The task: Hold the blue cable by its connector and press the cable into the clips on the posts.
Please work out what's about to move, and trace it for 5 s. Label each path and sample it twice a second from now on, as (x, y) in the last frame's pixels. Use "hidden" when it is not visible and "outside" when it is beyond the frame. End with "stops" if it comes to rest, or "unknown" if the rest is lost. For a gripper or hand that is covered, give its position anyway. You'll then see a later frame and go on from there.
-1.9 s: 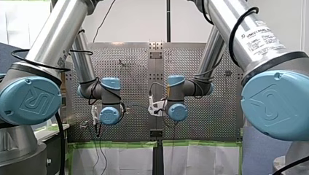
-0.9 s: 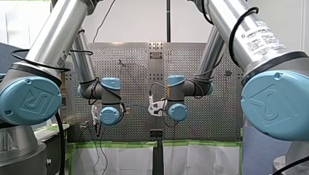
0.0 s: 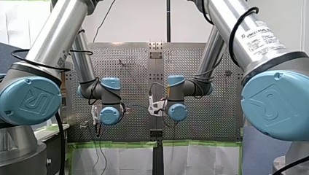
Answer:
blue cable: (111, 131) (111, 131) (110, 133) (110, 135) (109, 137) (109, 137) (109, 134) (109, 128) (107, 123) (105, 118) (103, 114)
robot's left gripper: (122, 107) (122, 107) (121, 108) (118, 119) (118, 119) (118, 120) (116, 117) (117, 105) (114, 94) (111, 82) (112, 71)
robot's right gripper: (165, 104) (165, 104) (165, 104) (166, 116) (166, 116) (166, 116) (166, 110) (159, 93) (156, 84) (153, 81) (152, 78)

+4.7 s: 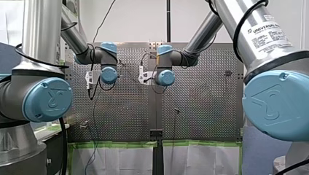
blue cable: (104, 116) (102, 112) (100, 108) (100, 109) (103, 110) (103, 110) stops
robot's left gripper: (111, 78) (110, 65) (108, 53) (112, 63) (111, 63) (113, 63) (112, 63) (112, 62) (111, 61) (112, 65) (111, 66)
robot's right gripper: (152, 79) (151, 76) (147, 69) (146, 68) (146, 67) (148, 67) (144, 65) (144, 67) (148, 66) (152, 63) (156, 67)

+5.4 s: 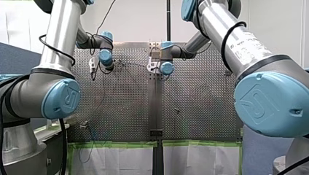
robot's left gripper: (111, 67) (110, 70) (110, 71) (109, 67) (109, 66) (114, 61) (118, 58) (118, 60) (119, 60) (126, 60) (130, 58)
robot's right gripper: (160, 67) (165, 68) (162, 68) (156, 67) (152, 65) stops

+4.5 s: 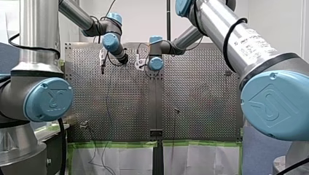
blue cable: (108, 110) (108, 111) (109, 111) (109, 111) (110, 111) (110, 111) (109, 111) (109, 109) (110, 108) (112, 107) (114, 106)
robot's left gripper: (126, 60) (130, 58) (128, 63) (128, 62) (128, 60) (128, 60) (132, 63) (138, 72) (146, 78) (148, 87) (150, 95)
robot's right gripper: (149, 65) (149, 66) (151, 66) (151, 66) (151, 66) (152, 66) (155, 73) (161, 75) (166, 83) (172, 94) (176, 105)

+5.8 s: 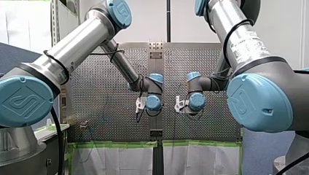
robot's left gripper: (159, 105) (163, 106) (168, 106) (169, 109) (170, 114) (174, 113) (175, 114) (176, 114) (175, 113) (174, 112) (172, 108)
robot's right gripper: (192, 111) (193, 110) (194, 113) (197, 111) (199, 113) (199, 110) stops

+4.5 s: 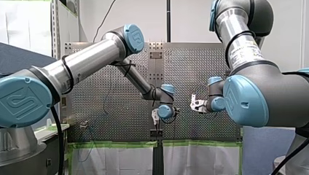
robot's left gripper: (174, 112) (172, 108) (169, 104) (169, 109) (169, 110) (168, 110) (171, 112) (177, 114) (178, 113) (178, 113) (175, 103)
robot's right gripper: (200, 109) (200, 109) (199, 106) stops

